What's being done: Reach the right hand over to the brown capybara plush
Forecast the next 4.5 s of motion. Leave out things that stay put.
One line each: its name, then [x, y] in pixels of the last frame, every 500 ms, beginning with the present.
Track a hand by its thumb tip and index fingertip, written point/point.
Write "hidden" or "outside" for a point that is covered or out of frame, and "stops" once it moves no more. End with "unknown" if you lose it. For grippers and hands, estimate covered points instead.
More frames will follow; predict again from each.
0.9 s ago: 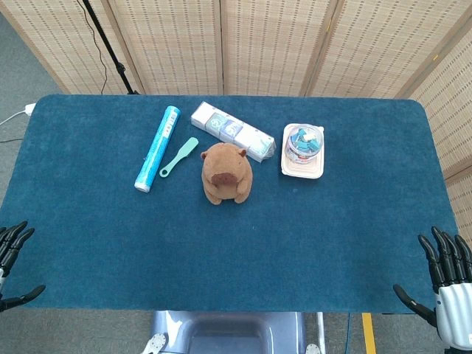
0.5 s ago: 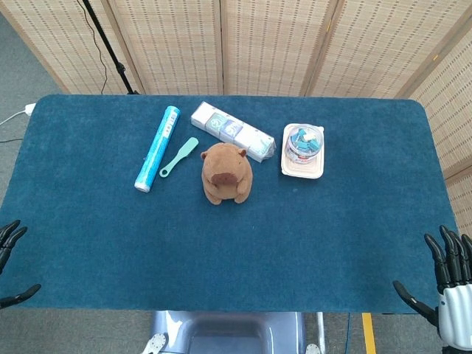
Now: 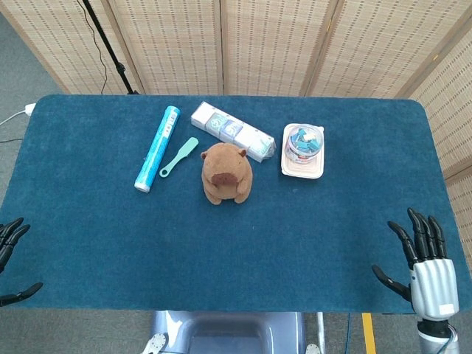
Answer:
left robot hand: [42, 284]/[29, 226] [44, 285]/[34, 226] [42, 283]/[30, 224] [41, 282]/[30, 223] [41, 281]/[31, 222] [38, 278]/[25, 218] stops
right robot hand: [373, 267]/[389, 223] [310, 245]/[311, 216] [273, 229]/[271, 212] [254, 221]/[252, 204] [247, 216]/[247, 196] [243, 208]/[245, 189] [239, 202]/[244, 184] [236, 198]/[241, 182] [236, 195]/[241, 184] [239, 188]/[242, 184]

